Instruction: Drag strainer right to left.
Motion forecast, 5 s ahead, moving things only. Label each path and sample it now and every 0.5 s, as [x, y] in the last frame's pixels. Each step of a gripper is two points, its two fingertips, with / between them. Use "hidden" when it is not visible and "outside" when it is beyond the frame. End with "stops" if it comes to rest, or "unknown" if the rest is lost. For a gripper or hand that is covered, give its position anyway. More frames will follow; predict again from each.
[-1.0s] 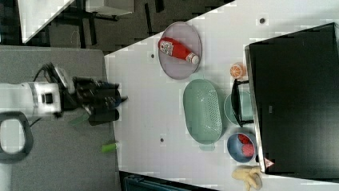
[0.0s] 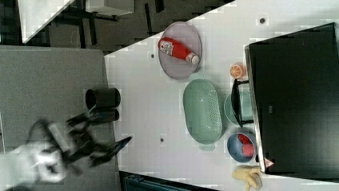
green oval strainer: [203, 112] [203, 112] [203, 112] [200, 112] [192, 113] [183, 115] [174, 116] [163, 119] [155, 119] [147, 118] [142, 120]
black robot gripper: [102, 114]/[132, 137] [168, 111]/[179, 133] [199, 102]/[202, 124] [201, 104]/[203, 124] [190, 105]/[192, 125] [179, 107]/[181, 126] [169, 109]/[170, 128] [160, 111]/[161, 129] [151, 111]/[153, 128] [146, 110]/[148, 127] [144, 113]/[146, 130]

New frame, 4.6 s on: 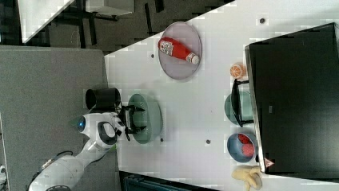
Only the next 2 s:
black robot gripper: [145, 110]/[146, 127] [144, 114]/[146, 130] [135, 113]/[138, 131] [102, 99]/[110, 121] [124, 101]/[137, 128]

